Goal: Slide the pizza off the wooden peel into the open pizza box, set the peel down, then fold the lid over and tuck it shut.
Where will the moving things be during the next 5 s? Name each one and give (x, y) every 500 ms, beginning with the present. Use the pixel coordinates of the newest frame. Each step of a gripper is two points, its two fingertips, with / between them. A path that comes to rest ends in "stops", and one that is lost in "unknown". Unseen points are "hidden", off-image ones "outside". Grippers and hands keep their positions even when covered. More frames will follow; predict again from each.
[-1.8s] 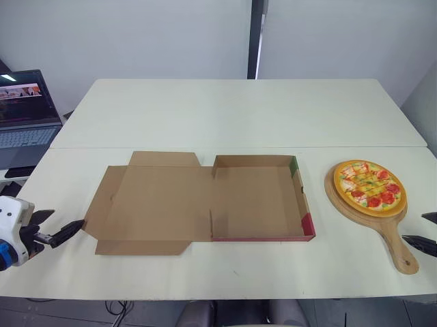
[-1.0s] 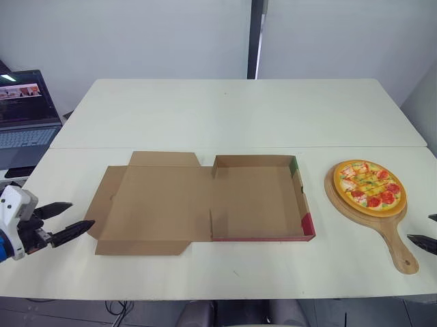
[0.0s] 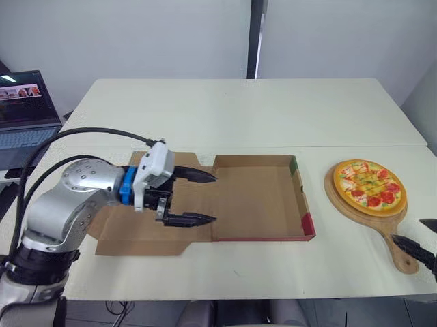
pizza: (370, 187) (370, 187) (366, 180) (362, 173) (342, 152) (308, 144) (286, 150) (275, 159) (256, 188) (251, 198) (251, 198)
wooden pizza peel: (370, 204) (370, 204) (366, 197) (362, 190) (346, 168) (315, 158) (296, 160) (292, 159) (298, 147) (321, 128) (357, 146)
left gripper: (218, 179)/(217, 219) (247, 187)/(242, 231) (240, 178)/(238, 220) (233, 170)/(235, 210) (217, 168)/(221, 206) (197, 174)/(204, 212) (190, 178)/(197, 216) (189, 179)/(196, 216) (193, 180)/(200, 217) (198, 178)/(205, 216) (214, 169)/(221, 208)
right gripper: (419, 220)/(391, 236) (399, 227)/(372, 239) (393, 222)/(372, 231) (386, 217)/(373, 223) (380, 193)/(368, 201) (360, 171)/(351, 184) (344, 163)/(338, 178) (338, 157)/(334, 173) (344, 148)/(340, 164) (370, 135)/(362, 151) (396, 171)/(384, 181)

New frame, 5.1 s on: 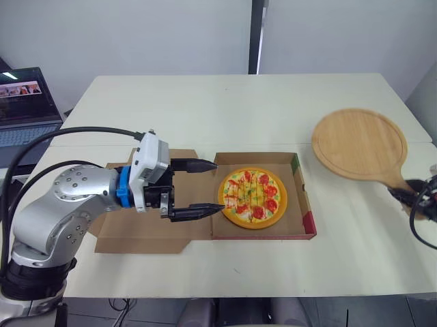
wooden pizza peel: (365, 151) (370, 180) (368, 181) stops
cardboard pizza box: (199, 203) (199, 203) (199, 203) (199, 203) (199, 203) (199, 203) (199, 203) (197, 199) (192, 193) (187, 186) (193, 166)
left gripper: (218, 166)/(225, 206) (248, 165)/(255, 208) (222, 161)/(236, 197) (197, 157)/(216, 186) (114, 204)/(141, 211) (111, 238)/(113, 233) (118, 246)/(116, 226) (119, 241)/(116, 221) (117, 228)/(116, 216) (114, 215)/(115, 211) (131, 185)/(132, 181)
right gripper: (401, 181)/(388, 189) (394, 206)/(382, 209) (356, 174)/(343, 191) (318, 142)/(303, 173) (261, 148)/(259, 183) (253, 155)/(254, 191) (254, 156)/(255, 192) (259, 152)/(259, 185) (266, 146)/(264, 173) (273, 140)/(269, 161) (299, 137)/(302, 141)

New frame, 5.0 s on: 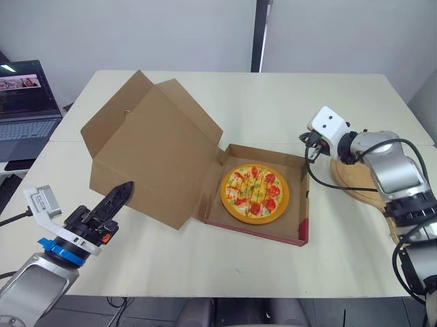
pizza: (255, 193) (251, 197) (248, 201) (240, 206) (229, 208) (227, 208) (227, 208) (233, 203) (241, 196) (249, 189) (251, 187)
cardboard pizza box: (193, 166) (205, 163) (216, 159) (222, 160) (225, 163) (226, 164) (227, 164) (235, 156) (244, 146) (254, 137) (257, 139)
left gripper: (131, 185)/(132, 181) (141, 166)/(143, 164) (152, 148)/(154, 147) (160, 132)/(163, 131) (169, 122)/(172, 122) (172, 121)/(176, 121) (174, 120)/(178, 120) (182, 112)/(186, 112) (192, 103)/(196, 103) (202, 93)/(206, 93) (205, 97)/(209, 97)
right gripper: (299, 137)/(302, 141) (300, 155)/(301, 159) (300, 173)/(300, 176) (295, 194)/(294, 197) (284, 214)/(283, 218) (294, 162)/(283, 176) (287, 120)/(271, 131) (292, 108)/(279, 116) (302, 102)/(293, 107) (312, 96)/(307, 98) (314, 100)/(310, 102)

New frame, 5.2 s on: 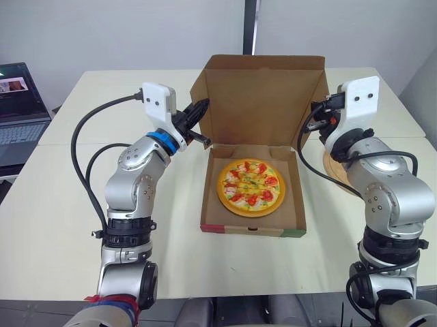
cardboard pizza box: (257, 142) (253, 144) (251, 144) (251, 145) (251, 148) (256, 142) (256, 151) (255, 163) (251, 177) (249, 188) (248, 192)
left gripper: (206, 99)/(210, 99) (189, 101)/(212, 107) (183, 101)/(201, 107) (184, 99)/(200, 103) (191, 99)/(195, 99) (201, 92)/(204, 92) (203, 101)/(206, 100) (202, 116)/(206, 115) (198, 134)/(202, 133) (195, 151)/(199, 151) (195, 158)/(199, 159)
right gripper: (314, 103)/(311, 104) (310, 104)/(306, 105) (307, 104)/(304, 106) (306, 105)/(303, 106) (305, 106)/(302, 107) (311, 103)/(308, 105) (311, 114)/(307, 115) (309, 130)/(305, 130) (305, 146)/(302, 147) (302, 159)/(299, 160) (302, 166)/(289, 172)

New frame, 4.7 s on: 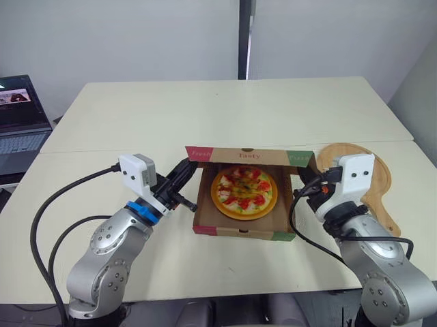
left gripper: (195, 158)/(199, 158) (195, 159)/(199, 159) (197, 159)/(201, 160) (199, 160)/(203, 161) (195, 163)/(203, 166) (170, 165)/(193, 176) (181, 129)/(188, 138) (230, 166)/(232, 170) (229, 172)/(230, 176) (231, 177)/(233, 181) (234, 182)/(235, 186)
right gripper: (302, 163)/(298, 165) (301, 168)/(284, 177) (305, 181)/(274, 195) (303, 159)/(288, 168) (300, 143)/(298, 147) (295, 148)/(293, 151) (292, 153)/(290, 156) (287, 161)/(285, 164) (316, 177)/(315, 181) (324, 182)/(319, 190) (332, 186)/(324, 200)

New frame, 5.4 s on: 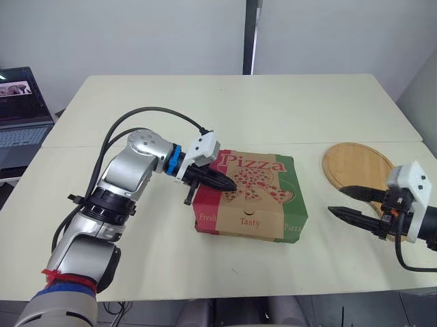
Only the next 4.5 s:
left gripper: (236, 186)/(237, 189) (237, 186)/(238, 190) (239, 187)/(240, 190) (240, 187)/(241, 191) (242, 187)/(242, 191) (243, 189)/(244, 192) (243, 193)/(243, 196) (241, 196)/(241, 199) (239, 198)/(239, 202) (238, 200)/(238, 204)
right gripper: (338, 189)/(327, 208) (297, 189)/(285, 224) (293, 194)/(283, 231) (293, 193)/(284, 232) (289, 198)/(283, 238) (287, 183)/(279, 220) (285, 182)/(276, 219) (284, 183)/(274, 220) (283, 185)/(273, 222) (283, 186)/(272, 223)

